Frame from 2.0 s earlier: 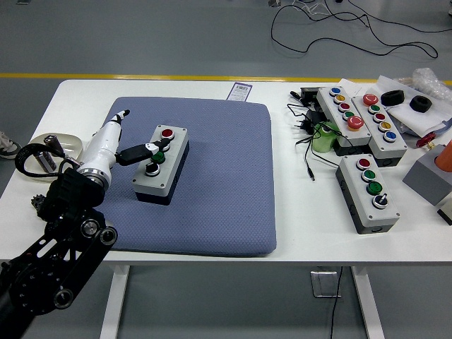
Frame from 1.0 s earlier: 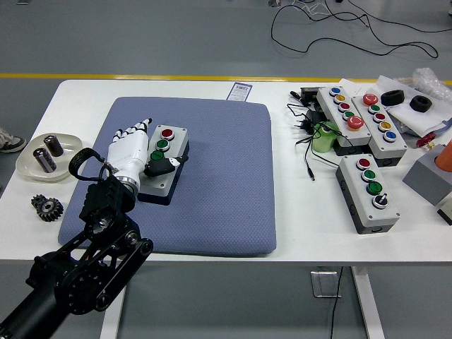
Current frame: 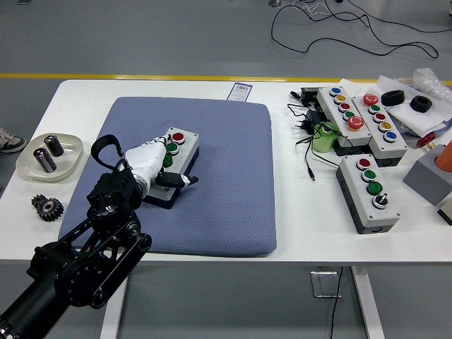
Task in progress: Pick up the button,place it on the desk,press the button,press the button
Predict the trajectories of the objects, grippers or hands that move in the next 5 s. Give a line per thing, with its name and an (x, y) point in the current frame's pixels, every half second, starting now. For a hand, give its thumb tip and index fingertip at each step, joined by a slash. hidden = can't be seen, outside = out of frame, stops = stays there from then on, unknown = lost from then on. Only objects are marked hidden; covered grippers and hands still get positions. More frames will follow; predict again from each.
grey push-button box: (169, 167) (166, 168) (164, 168) (164, 169) (164, 170) (160, 169) (150, 167) (165, 158) (174, 167) (157, 179) (148, 181)
white and black robot hand: (197, 179)/(169, 136) (191, 179)/(160, 138) (186, 177)/(154, 138) (183, 178)/(154, 139) (180, 179)/(153, 143) (174, 173)/(150, 143) (166, 172)/(140, 141) (175, 171)/(161, 131) (173, 189)/(186, 140) (156, 198)/(174, 153) (149, 199)/(166, 154)

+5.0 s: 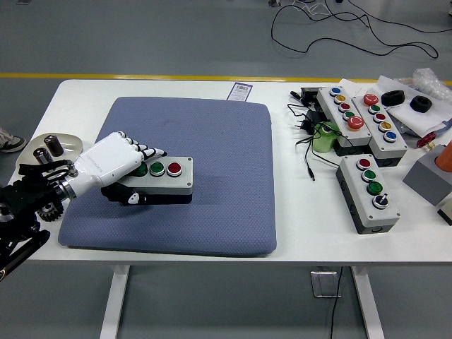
grey push-button box: (148, 181) (142, 184) stops
white and black robot hand: (149, 199)/(166, 154) (145, 202)/(157, 158) (149, 195)/(156, 150) (155, 156)/(149, 104) (155, 149)/(144, 134) (156, 159)/(146, 156) (156, 170)/(149, 168) (161, 160)/(154, 156) (170, 162)/(162, 160) (172, 173)/(164, 169) (167, 153)/(158, 150)

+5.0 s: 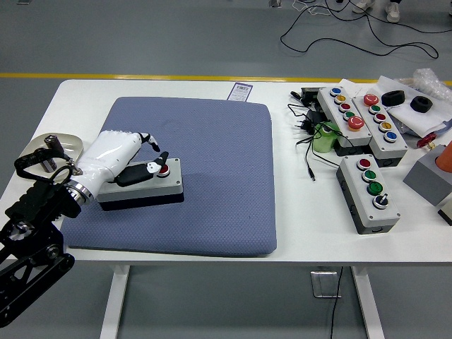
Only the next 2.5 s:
white and black robot hand: (167, 153)/(158, 150) (121, 90)/(124, 81) (72, 98)/(88, 101) (68, 107)/(89, 110) stops

